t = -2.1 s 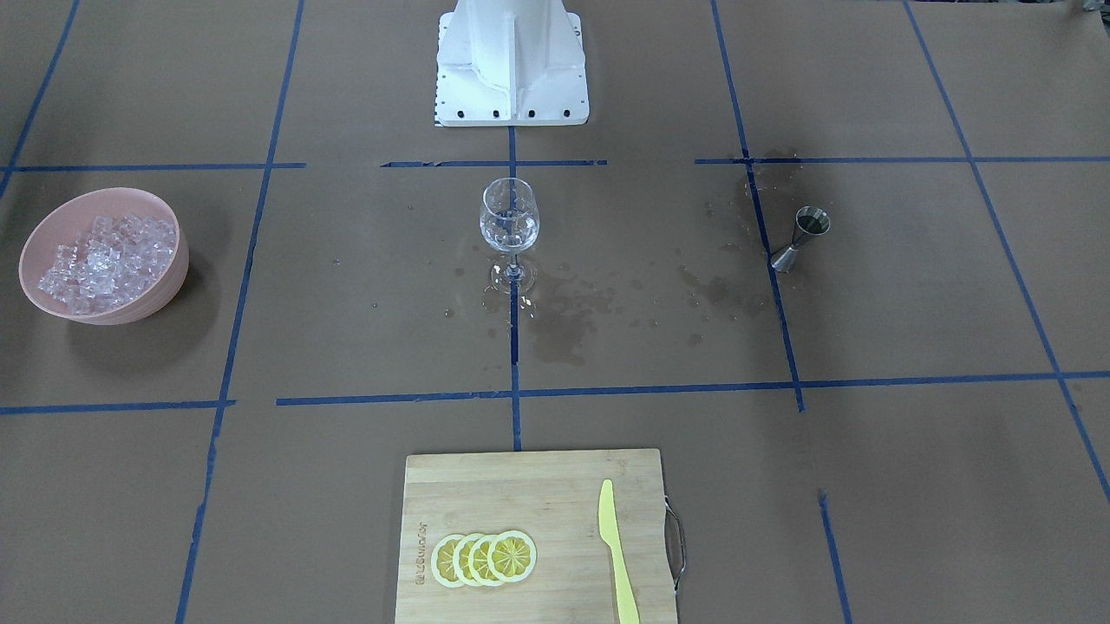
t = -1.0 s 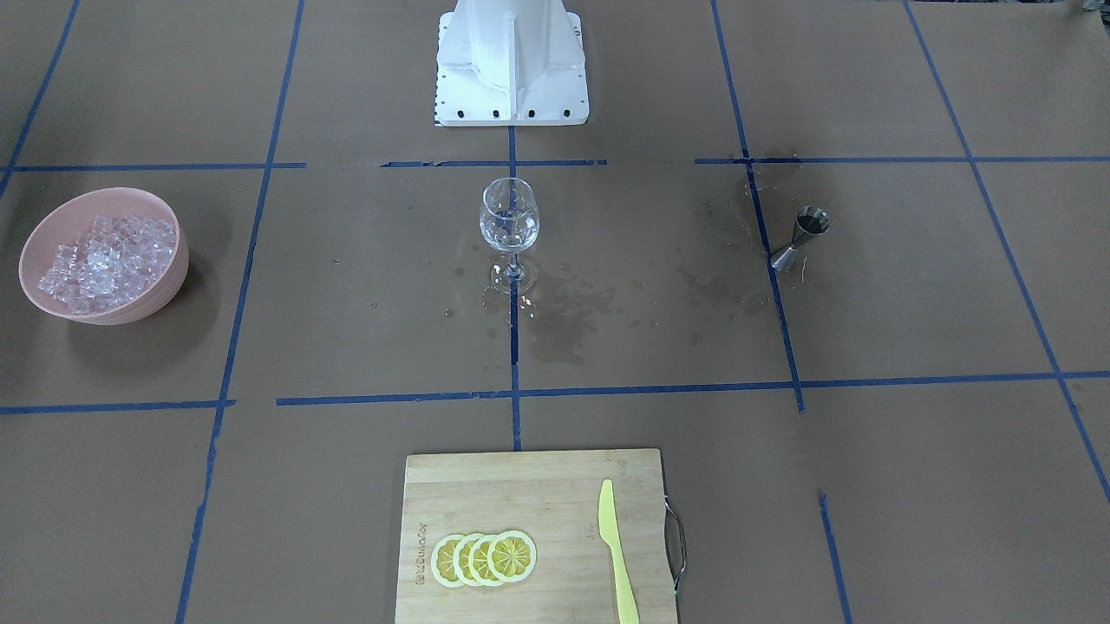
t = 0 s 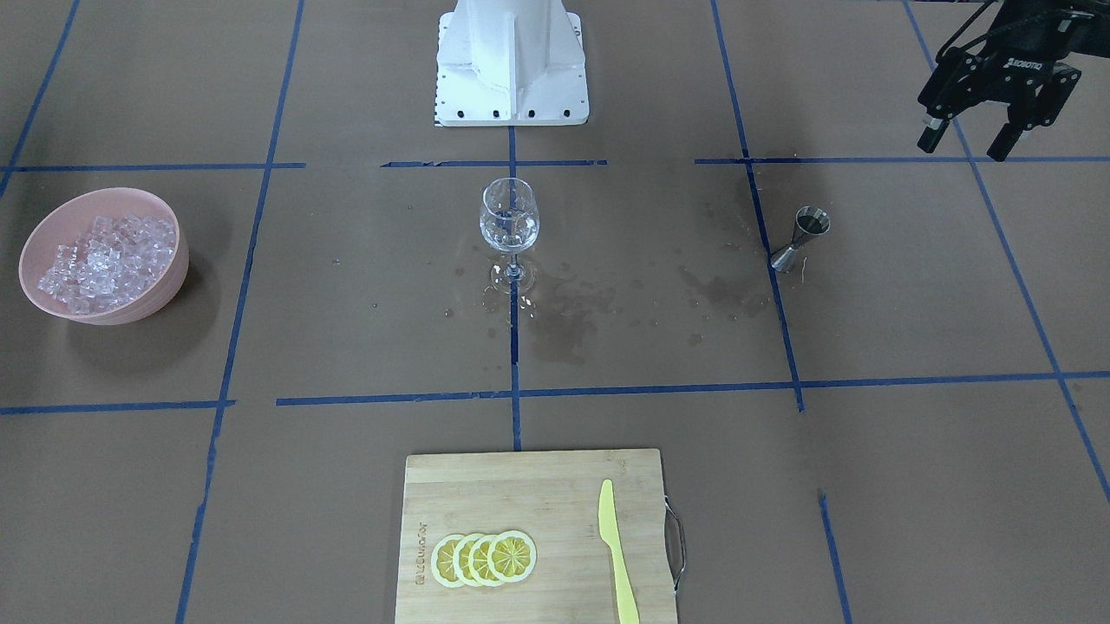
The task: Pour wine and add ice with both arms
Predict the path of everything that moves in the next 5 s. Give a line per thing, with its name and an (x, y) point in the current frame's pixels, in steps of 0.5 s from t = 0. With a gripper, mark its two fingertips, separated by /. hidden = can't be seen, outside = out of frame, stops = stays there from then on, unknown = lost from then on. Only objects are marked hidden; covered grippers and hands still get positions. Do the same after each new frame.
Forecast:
robot's left gripper: (993, 159)/(927, 151) (901, 156)/(844, 154) (858, 156)/(806, 157) (844, 152)/(792, 156) (840, 161)/(787, 165) (837, 188)/(784, 193) (819, 210)/(765, 215) (807, 224)/(756, 230) (820, 232)/(769, 239) (813, 242)/(764, 250) (816, 248)/(769, 256)

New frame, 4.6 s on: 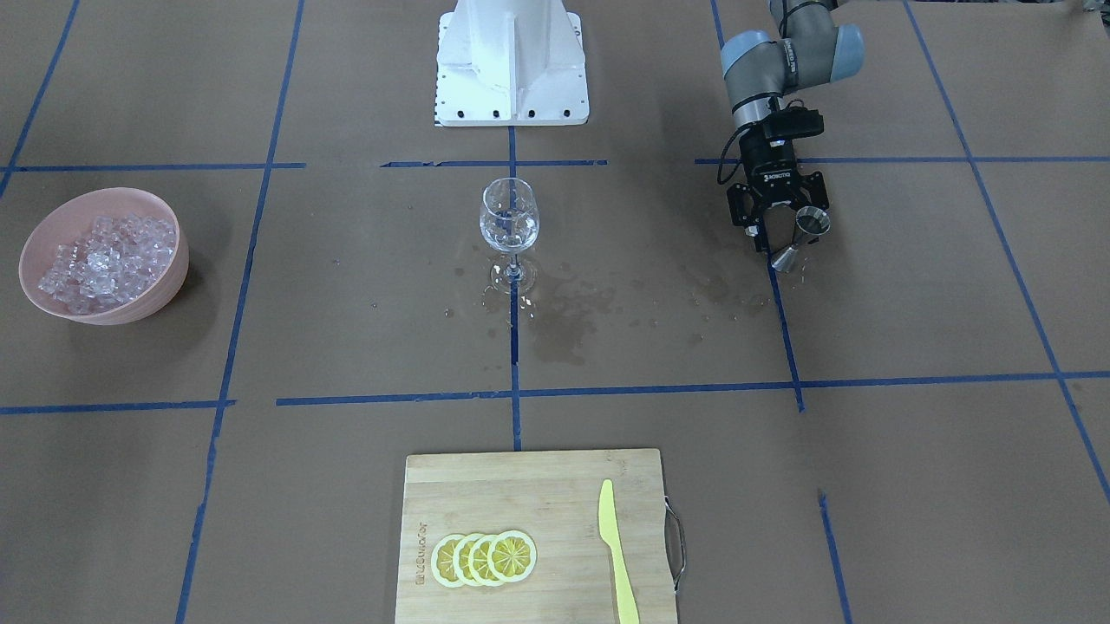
steel jigger: (800, 239) (800, 239) (800, 239) (800, 239) (805, 235) (811, 230) (816, 224) (813, 217) (794, 214) (775, 210) (751, 205)
robot's left gripper: (812, 244)/(764, 252) (817, 249)/(771, 257) (814, 253)/(777, 260) (806, 260)/(792, 262) (805, 257)/(792, 259) (816, 257)/(804, 259) (821, 251)/(807, 252) (818, 243)/(804, 244) (813, 238)/(798, 239) (793, 241)/(777, 241) (755, 235)/(738, 235)
robot's right gripper: outside outside outside outside outside outside outside outside outside (40, 237)/outside (58, 237)/outside

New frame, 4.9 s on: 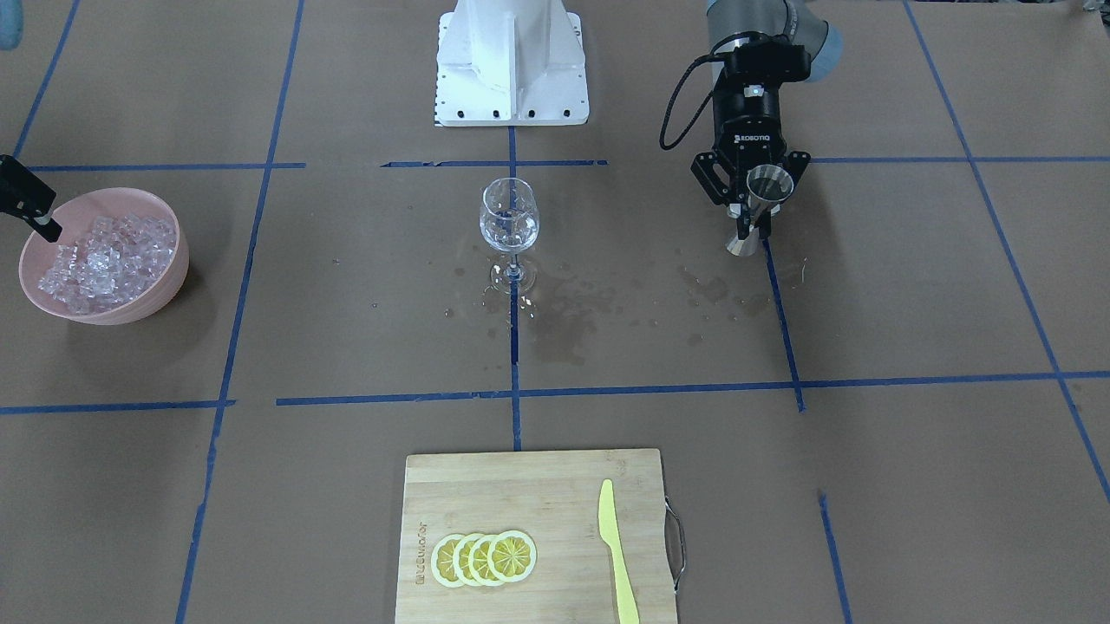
steel jigger: (760, 208) (717, 193) (674, 178) (634, 166) (602, 163) (576, 163) (571, 168) (565, 174) stops
robot's left gripper: (763, 237)/(746, 237) (724, 225)/(707, 224) (687, 212)/(669, 211) (637, 195)/(619, 194) (597, 185)/(581, 184) (583, 189)/(569, 188) (575, 190)/(562, 190) (569, 196)/(557, 197) (571, 204)/(560, 205) stops
robot's right gripper: (56, 238)/outside (63, 236)/outside (64, 234)/outside (72, 233)/outside (79, 232)/(5, 240) stops

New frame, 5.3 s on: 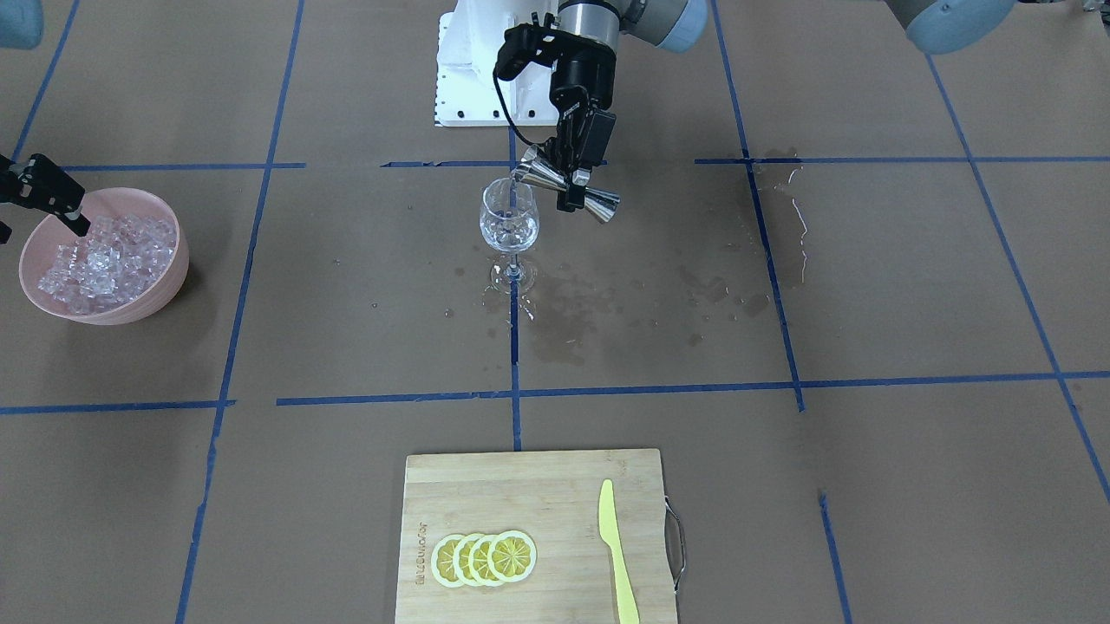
steel jigger: (567, 184) (569, 182) (570, 181) (571, 178) (572, 175) (572, 172) (589, 169) (606, 167) (623, 165) (682, 188) (722, 196)
robot's left gripper: (574, 207)/(567, 210) (574, 203)/(569, 208) (574, 201)/(571, 206) (577, 197)/(575, 203) (578, 195)/(578, 202) (578, 191)/(577, 198) (587, 178)/(581, 185) (599, 179)/(587, 185) (632, 191)/(615, 193) (688, 219)/(670, 219) (747, 238)/(728, 237)
robot's right gripper: (85, 232)/(12, 239) (93, 232)/(21, 239) (95, 232)/(23, 239) (96, 233)/(24, 240) (100, 234)/(29, 240) (104, 236)/(32, 242) (100, 242)/(26, 247) (94, 239)/(20, 244) (96, 237)/(22, 242) (100, 238)/(26, 243) (108, 241)/(34, 245)

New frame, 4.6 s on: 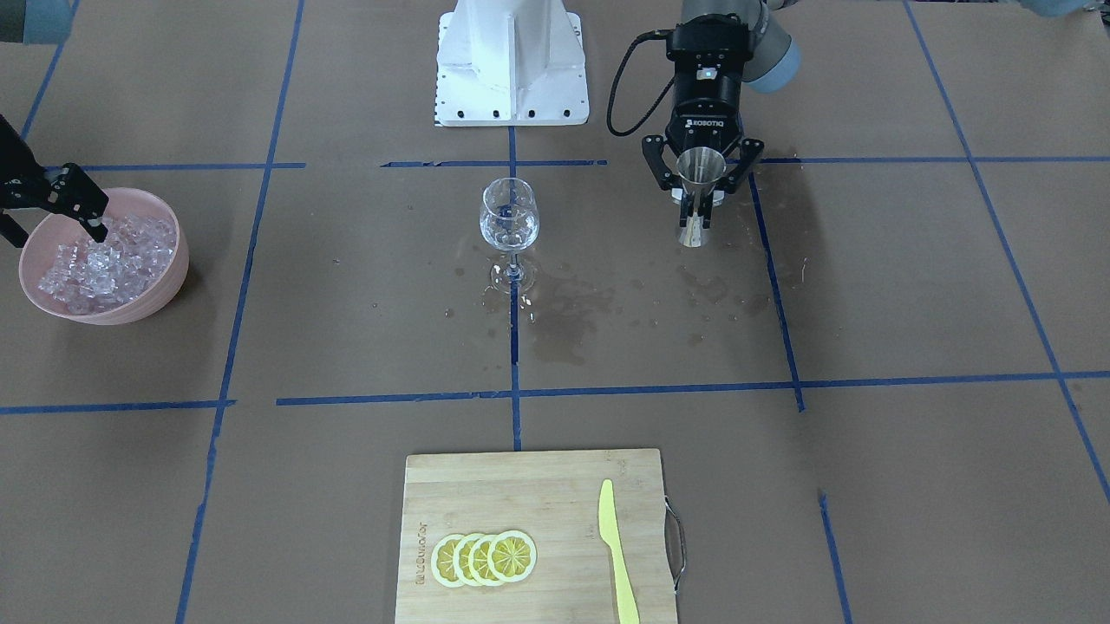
steel jigger: (697, 194) (729, 196) (761, 198) (791, 198) (812, 196) (819, 196) (826, 196) (828, 198) (829, 201) stops
robot's left gripper: (702, 225)/(684, 224) (758, 237)/(740, 235) (777, 233)/(759, 230) (790, 229)/(772, 226) (812, 228)/(795, 224) (825, 227)/(808, 223) (825, 227)/(808, 224) (824, 227)/(807, 224) (825, 230)/(807, 227) stops
robot's right gripper: (102, 239)/(28, 244) (109, 242)/(35, 246) (109, 244)/(36, 250) (123, 246)/(53, 251) (126, 250)/(58, 254) (131, 260)/(66, 264) (132, 259)/(72, 263) (134, 255)/(83, 259) (128, 255)/(85, 259) (119, 257)/(95, 259) (114, 258)/(99, 259)

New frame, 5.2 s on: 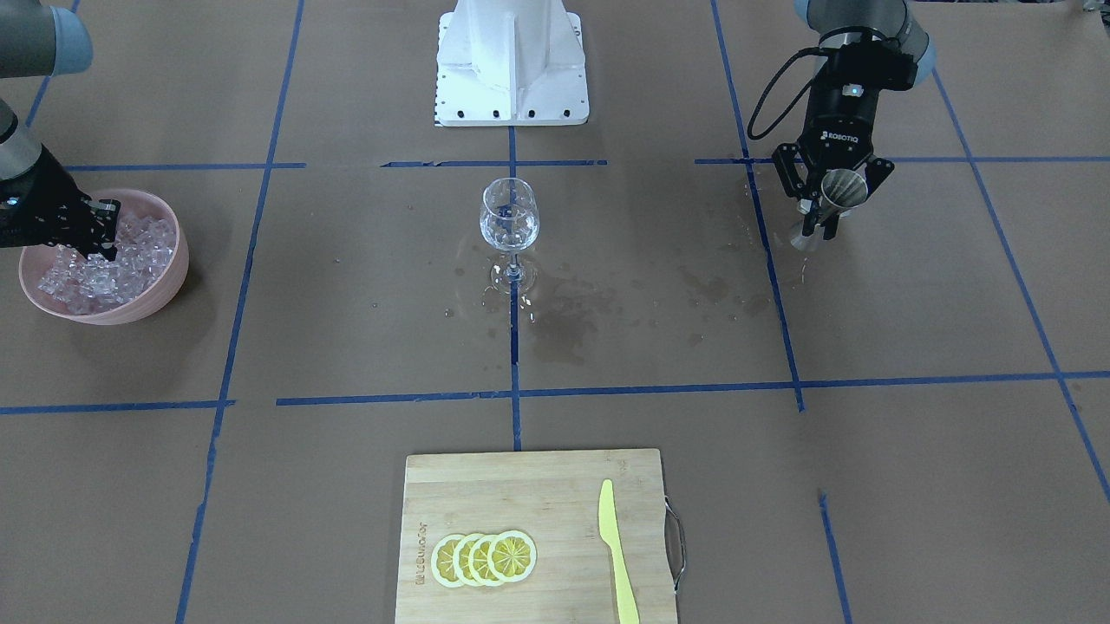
steel jigger: (831, 208) (833, 222) (834, 235) (834, 244) (827, 235) (821, 232) (814, 228) (812, 229) stops
clear ice cube: (97, 260) (88, 249) (79, 238) (69, 227) (59, 220) (61, 213) (62, 206) (65, 204) (69, 202) stops
robot's left gripper: (827, 238)/(810, 235) (828, 243)/(811, 240) (834, 263)/(819, 261) (832, 272)/(818, 270) (827, 261)/(813, 260) (823, 251)/(810, 251) (816, 250)/(803, 250) (816, 250)/(798, 250) (817, 250)/(796, 250) (825, 247)/(782, 246) (824, 244)/(767, 240)
robot's right gripper: (113, 257)/(99, 259) (108, 246)/(93, 247) (96, 235)/(81, 237) (87, 223)/(72, 225) (79, 217)/(64, 220) (81, 210)/(66, 213) (84, 203)/(68, 207) (88, 202)/(73, 206) (94, 200)/(79, 204) stops

